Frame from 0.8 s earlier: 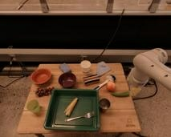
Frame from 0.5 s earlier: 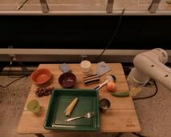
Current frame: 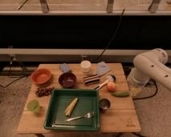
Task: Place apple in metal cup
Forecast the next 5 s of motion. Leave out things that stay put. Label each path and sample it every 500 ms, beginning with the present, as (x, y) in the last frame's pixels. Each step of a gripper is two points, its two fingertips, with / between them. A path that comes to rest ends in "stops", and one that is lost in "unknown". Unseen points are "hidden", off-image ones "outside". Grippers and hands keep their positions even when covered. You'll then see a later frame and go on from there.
robot's right gripper: (132, 97)/(127, 81) (132, 97)/(127, 81) (132, 97)/(127, 81) (130, 95)/(124, 80) (117, 91)/(111, 79) (113, 92)/(108, 80) (112, 92)/(107, 80) (113, 93)/(108, 81) (112, 93)/(108, 81) (112, 91)/(109, 84) (111, 87)/(111, 86)

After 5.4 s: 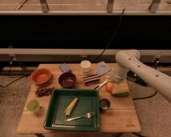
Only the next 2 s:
red-orange apple: (110, 88) (107, 95) (104, 100) (103, 101) (105, 99)
robot's right gripper: (110, 89)/(110, 88) (108, 95)/(107, 94) (105, 104)/(101, 99) (108, 109)/(98, 95) (111, 108)/(99, 91)

